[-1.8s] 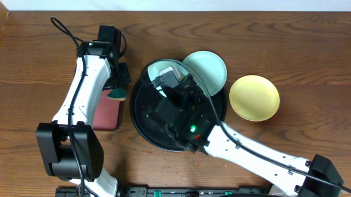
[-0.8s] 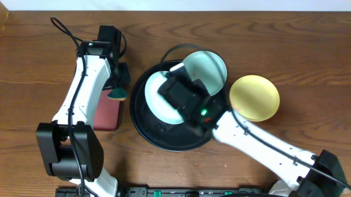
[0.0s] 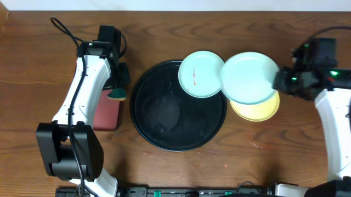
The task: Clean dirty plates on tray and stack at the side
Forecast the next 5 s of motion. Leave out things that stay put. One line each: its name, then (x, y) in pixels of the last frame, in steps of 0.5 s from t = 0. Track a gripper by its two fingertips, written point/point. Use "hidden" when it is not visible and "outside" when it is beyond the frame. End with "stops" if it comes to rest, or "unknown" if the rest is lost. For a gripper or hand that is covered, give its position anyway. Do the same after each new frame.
mint green plate: (250, 78) (258, 94) (254, 97) stops
mint green plate: (202, 74) (202, 74) (202, 74) (202, 74) (202, 74) (202, 74) (196, 81) (182, 91) (175, 100) stops
green and yellow sponge: (117, 89) (117, 89) (117, 89) (117, 89) (117, 89) (117, 89) (117, 89) (117, 89) (126, 88) (152, 90) (165, 100)
robot's left gripper: (116, 84)/(118, 84) (116, 84)/(118, 84) (116, 84)/(118, 84) (116, 84)/(118, 83) (116, 84)/(118, 83) (116, 84)/(118, 83) (116, 84)/(118, 83) (116, 84)/(118, 83) (126, 82)/(127, 82) (154, 84)/(155, 84) (166, 96)/(167, 96)
robot's right gripper: (279, 83)/(279, 83) (285, 99)/(285, 99) (282, 99)/(285, 101) (255, 72)/(263, 74) (223, 66)/(232, 66) (221, 68)/(228, 68) (222, 74)/(222, 74) (205, 86)/(205, 86) (199, 98)/(199, 98) stops

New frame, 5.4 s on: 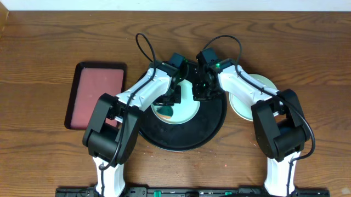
mint green plate: (175, 101) (175, 101) (175, 101) (175, 101) (175, 101) (175, 101) (174, 102) (174, 103) (174, 102) (176, 100) (185, 89)
green and yellow sponge: (167, 106) (168, 104) (172, 102) (171, 101) (166, 105) (168, 97) (172, 102) (173, 99) (159, 95) (152, 88) (150, 85)
robot's left gripper: (168, 103)/(169, 103) (170, 99)/(171, 99) (173, 101)/(174, 101) (171, 98)/(173, 98) (169, 103)/(171, 103) (170, 93)/(172, 94) (165, 105)/(167, 106) (176, 95)/(177, 95) (159, 89)/(161, 89) (148, 77)/(149, 77) (148, 77)/(150, 77)
robot's right gripper: (198, 99)/(198, 99) (198, 99)/(198, 99) (198, 99)/(198, 99) (198, 99)/(198, 99) (198, 99)/(198, 99) (198, 99)/(198, 99) (197, 100)/(197, 100) (197, 100)/(197, 100) (197, 100)/(197, 100) (197, 99)/(197, 99) (210, 81)/(210, 81)

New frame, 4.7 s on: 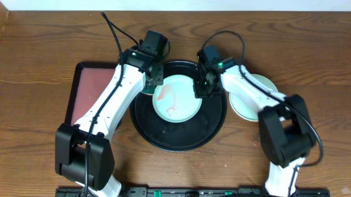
mint green plate: (177, 99) (190, 83) (196, 66) (205, 60) (213, 55) (222, 67) (251, 74) (259, 92) (254, 97) stops
green and yellow sponge: (150, 85) (150, 85) (150, 85) (150, 85) (151, 87) (151, 88) (151, 88) (151, 88) (142, 89) (107, 91) (96, 97)
robot's left gripper: (148, 77)/(150, 77) (148, 77)/(150, 77) (148, 77)/(150, 77) (148, 77)/(150, 77) (151, 80)/(152, 80) (151, 81)/(153, 81) (151, 81)/(153, 81) (151, 81)/(153, 81) (147, 84)/(148, 84) (104, 84)/(106, 84) (96, 93)/(99, 92)
robot's right gripper: (201, 94)/(201, 94) (213, 76)/(213, 76) (218, 69)/(218, 69) (223, 66)/(223, 66) (236, 61)/(236, 61) (248, 65)/(248, 65) (289, 79)/(289, 79) (284, 101)/(284, 101) (271, 93)/(280, 97) (239, 78)/(253, 80) (233, 81)/(246, 82)

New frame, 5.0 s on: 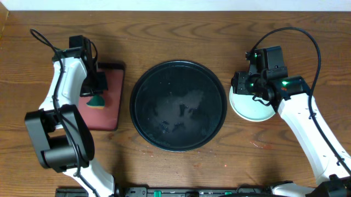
robot's left gripper: (96, 93)/(99, 92) (93, 95)/(105, 94) (79, 86)/(99, 83) (67, 78)/(91, 74) stops
robot's right gripper: (233, 81)/(246, 82) (233, 80)/(246, 81) (233, 76)/(248, 76) (245, 47)/(280, 46) (275, 68)/(317, 65) (289, 77)/(331, 80) (275, 97)/(309, 99) (264, 107)/(294, 108) (258, 112)/(286, 112) stops

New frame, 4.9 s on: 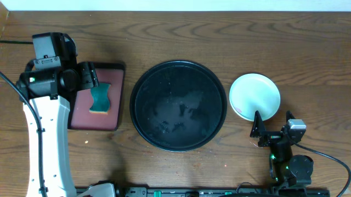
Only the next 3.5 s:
robot's left gripper: (67, 78)/(92, 74) (70, 75)/(97, 72) (85, 101)/(110, 99) (96, 110)/(120, 111) stops

